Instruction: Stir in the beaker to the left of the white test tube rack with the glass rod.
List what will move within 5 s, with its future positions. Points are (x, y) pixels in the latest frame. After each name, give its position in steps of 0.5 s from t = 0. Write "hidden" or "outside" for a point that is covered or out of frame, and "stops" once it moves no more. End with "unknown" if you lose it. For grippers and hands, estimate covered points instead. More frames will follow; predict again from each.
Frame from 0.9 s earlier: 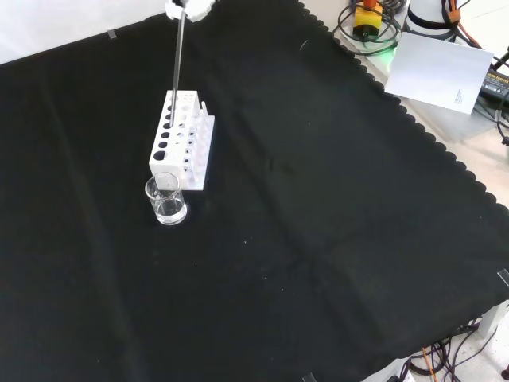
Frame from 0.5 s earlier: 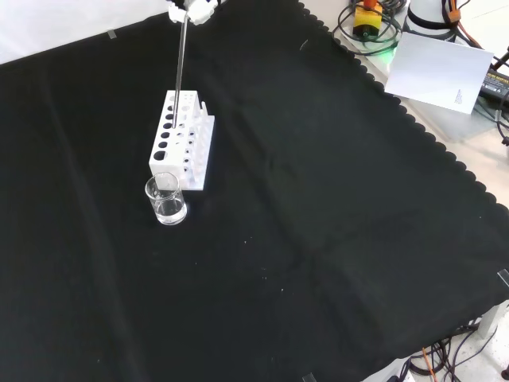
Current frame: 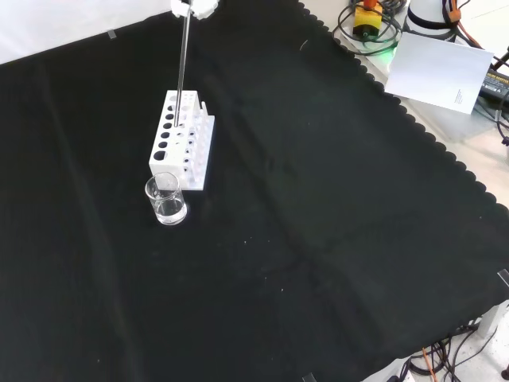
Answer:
glass rod: (183, 65) (184, 78) (174, 95) (161, 111) (160, 125) (160, 140) (158, 153) (155, 163) (153, 161) (162, 156) (169, 165)
robot's hand: (189, 10) (191, 20) (177, 39) (159, 58) (154, 78) (155, 98) (151, 116) (146, 131) (141, 127) (156, 120) (163, 143)

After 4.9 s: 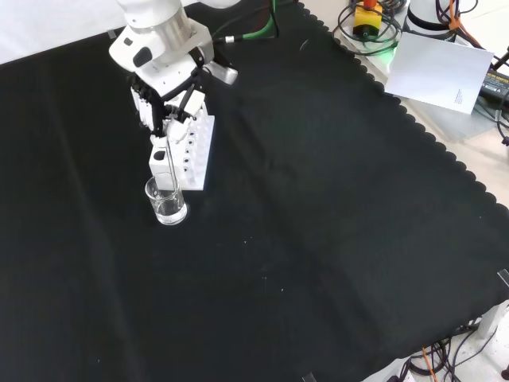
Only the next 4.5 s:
glass rod: (171, 166) (162, 160) (153, 154) (150, 159) (148, 164) (150, 159) (160, 155) (166, 158) (153, 157) (145, 157)
robot's hand: (165, 140) (145, 141) (139, 119) (158, 129) (148, 142) (132, 124) (153, 119) (163, 132) (137, 130) (141, 117)

